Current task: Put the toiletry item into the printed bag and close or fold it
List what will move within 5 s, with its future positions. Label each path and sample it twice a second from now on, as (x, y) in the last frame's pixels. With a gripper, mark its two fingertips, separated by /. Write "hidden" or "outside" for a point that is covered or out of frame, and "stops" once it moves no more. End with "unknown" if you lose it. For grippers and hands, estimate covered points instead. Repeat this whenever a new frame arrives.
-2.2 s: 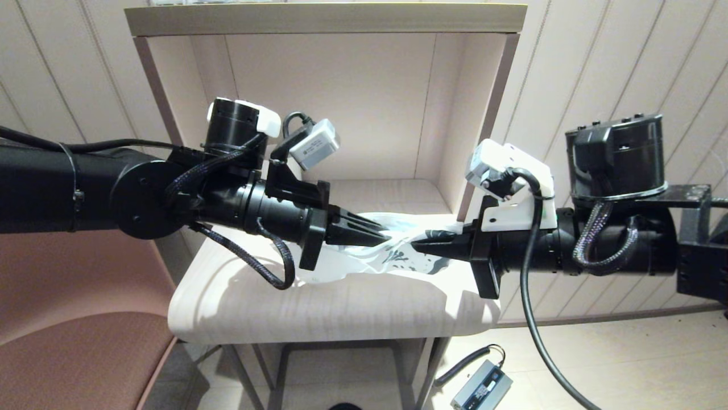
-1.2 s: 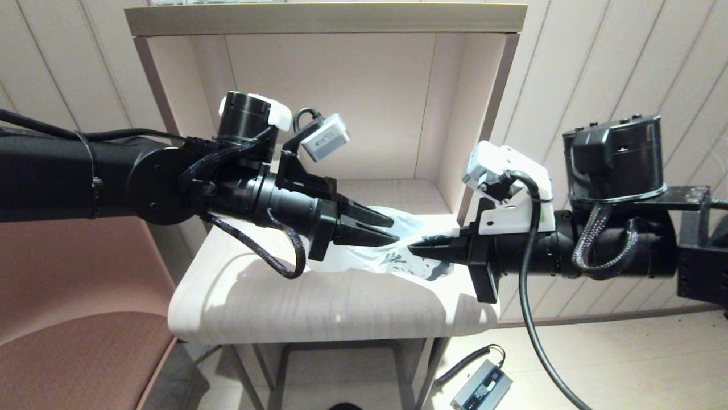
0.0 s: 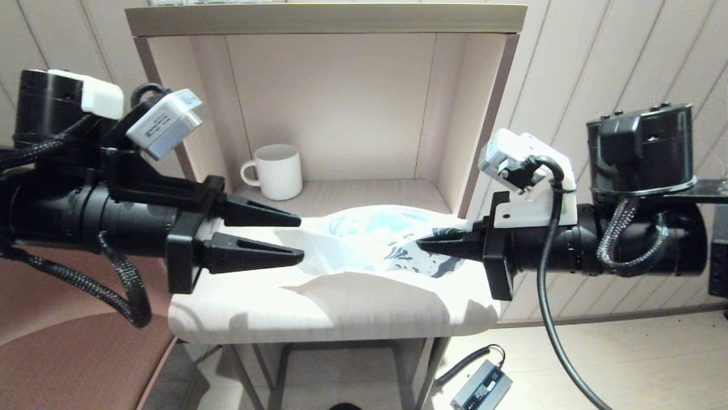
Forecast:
white leaf-printed zip bag: (378, 241) (382, 228) (382, 220) (373, 225) (361, 233) (348, 239) (336, 245) (335, 247) stops
robot's left gripper: (299, 221)/(302, 253) (256, 258)/(256, 260) (260, 220)/(260, 234) (267, 209)/(266, 242) (277, 214)/(274, 254) (285, 222)/(281, 272) (286, 226)/(280, 285) (288, 235)/(283, 276) (287, 253)/(286, 255) (290, 259)/(290, 260) (294, 263)/(294, 264)
robot's right gripper: (420, 245)/(421, 243) (428, 229)/(429, 228) (433, 224)/(434, 222) (427, 226)/(428, 224) (408, 241)/(409, 239) (389, 245)/(390, 243) (385, 247)/(386, 245) stops

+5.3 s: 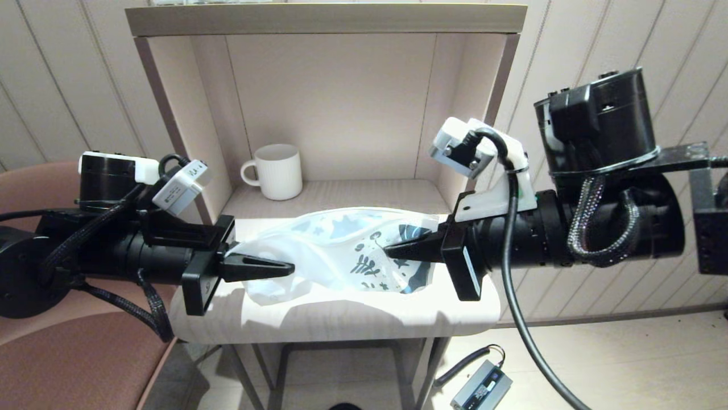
white leaf-printed zip bag: (339, 253) (339, 257) (355, 280) (364, 283) (372, 283) (382, 285) (394, 292) (432, 318) stops
robot's left gripper: (294, 263)/(294, 265) (295, 264)/(294, 266) (310, 286)/(310, 288) (331, 270)/(330, 272) (335, 274)/(335, 275) (335, 276)/(335, 277) (339, 287)/(338, 289) (363, 305)/(362, 307) stops
robot's right gripper: (386, 254)/(388, 251) (379, 261)/(400, 225) (398, 228)/(427, 177) (345, 269)/(377, 191) (288, 297)/(326, 215) (275, 300)/(314, 220) (275, 295)/(315, 217) (287, 284)/(324, 206) (298, 301)/(332, 221) (306, 317)/(337, 233) (314, 292)/(329, 252)

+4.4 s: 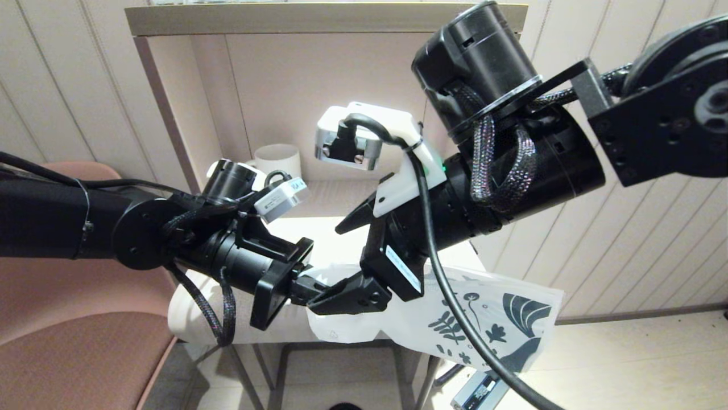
white leaf-printed zip bag: (430, 315) (430, 315) (429, 315) (428, 317) (427, 319) (425, 321) (420, 322) (416, 323) stops
robot's right gripper: (306, 315)/(337, 232) (313, 296)/(331, 248) (320, 276)/(321, 271) (323, 277)/(324, 273) (341, 272)/(343, 267) (368, 273)/(369, 269) (407, 277)/(408, 273) (438, 281)/(439, 276) (472, 300)/(473, 296) (505, 315)/(505, 311) (528, 327)/(528, 322)

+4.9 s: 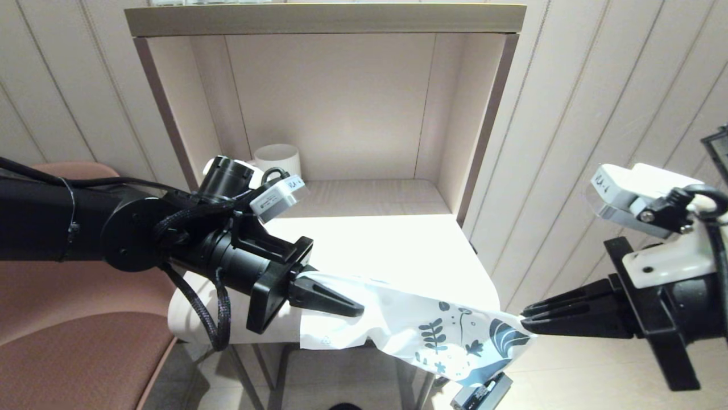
white leaf-printed zip bag: (413, 327) (414, 330) (415, 330) (417, 324) (421, 317) (398, 270) (365, 218) (359, 214) (349, 213) (340, 219) (340, 219)
robot's left gripper: (362, 305)/(362, 306) (362, 305)/(362, 306) (362, 304)/(362, 306) (362, 305)/(362, 306) (363, 306)/(362, 308) (351, 252)/(351, 253) (334, 209)/(334, 209) (332, 205)/(337, 210) (315, 183)/(329, 195) (290, 195)/(299, 213) (175, 263)/(175, 264)
robot's right gripper: (527, 326)/(527, 322) (540, 334)/(540, 329) (542, 335)/(541, 330) (527, 326)/(527, 322) (524, 359)/(519, 307) (563, 329)/(562, 269) (606, 336)/(602, 267) (608, 353)/(600, 277) (608, 363)/(599, 285) (617, 367)/(606, 285) (691, 402)/(688, 312)

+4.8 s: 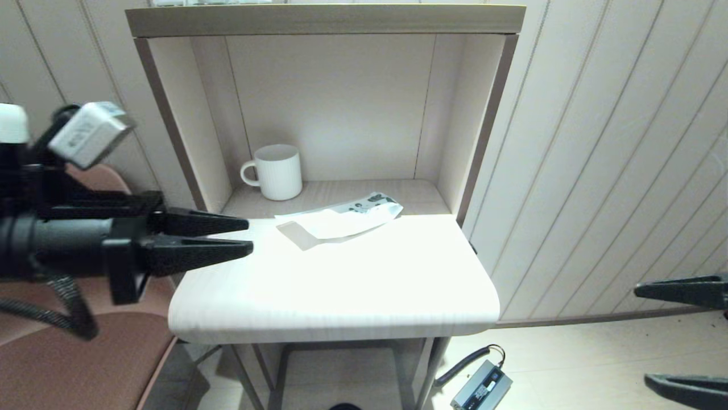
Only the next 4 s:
robot's left gripper: (245, 223)/(249, 243) (14, 383)/(13, 386) outside outside outside outside outside outside outside
robot's right gripper: (650, 382)/(636, 291) outside outside outside outside outside outside outside outside

